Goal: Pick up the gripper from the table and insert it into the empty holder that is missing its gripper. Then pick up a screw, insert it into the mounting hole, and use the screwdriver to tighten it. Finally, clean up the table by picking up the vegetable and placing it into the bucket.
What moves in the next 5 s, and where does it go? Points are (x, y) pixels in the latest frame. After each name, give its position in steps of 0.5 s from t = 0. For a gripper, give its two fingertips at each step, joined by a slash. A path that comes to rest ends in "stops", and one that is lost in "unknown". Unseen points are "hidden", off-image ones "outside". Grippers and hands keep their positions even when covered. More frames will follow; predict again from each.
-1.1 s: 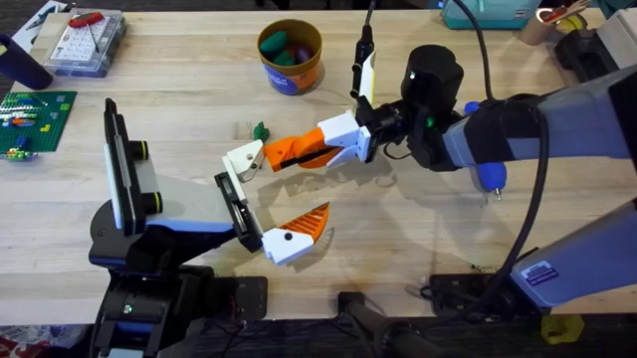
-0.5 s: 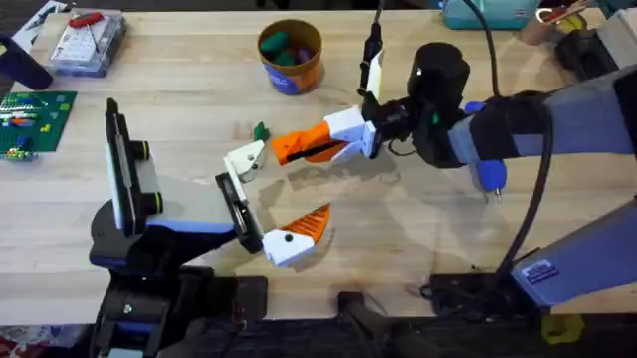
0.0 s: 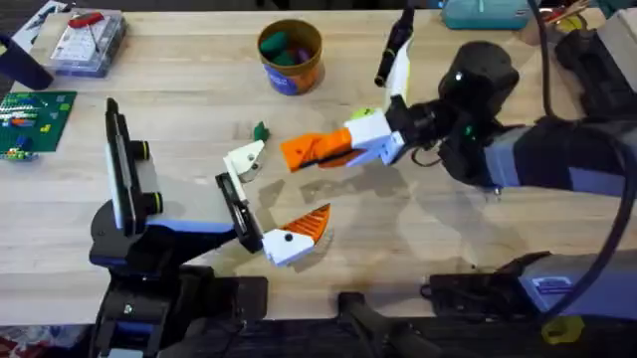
orange gripper finger: (310, 151) (306, 177) (296, 170) (288, 163) (283, 162) (281, 160) (278, 158) (275, 156) stops
robot's right gripper: (321, 156)/(321, 156) (317, 191)/(317, 191) (306, 174)/(306, 174) (298, 170)/(298, 170) (293, 165)/(293, 165) (289, 165)/(289, 165) (287, 165)/(287, 165) (283, 161)/(283, 161) (281, 160)/(281, 160) (275, 162)/(275, 162) (271, 162)/(271, 162)

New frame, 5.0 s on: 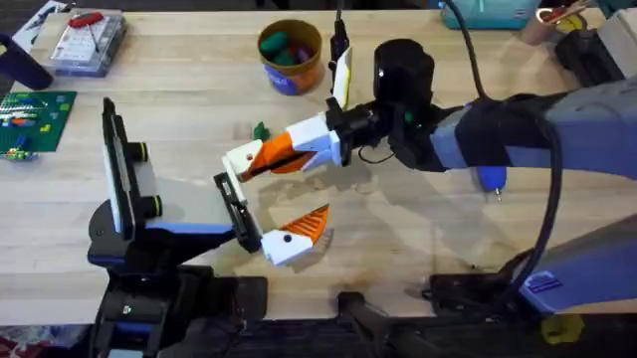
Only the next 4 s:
robot's left gripper: (305, 159)/(333, 208) (304, 159)/(332, 208) (304, 158)/(332, 208) (304, 158)/(332, 207) (312, 168)/(336, 221) stops
robot's right gripper: (271, 162)/(271, 162) (270, 161)/(270, 161) (270, 161)/(270, 161) (269, 161)/(269, 161) (251, 149)/(270, 173) (265, 129)/(280, 157) (297, 97)/(305, 128) (327, 35)/(338, 64) (378, 38)/(421, 46)

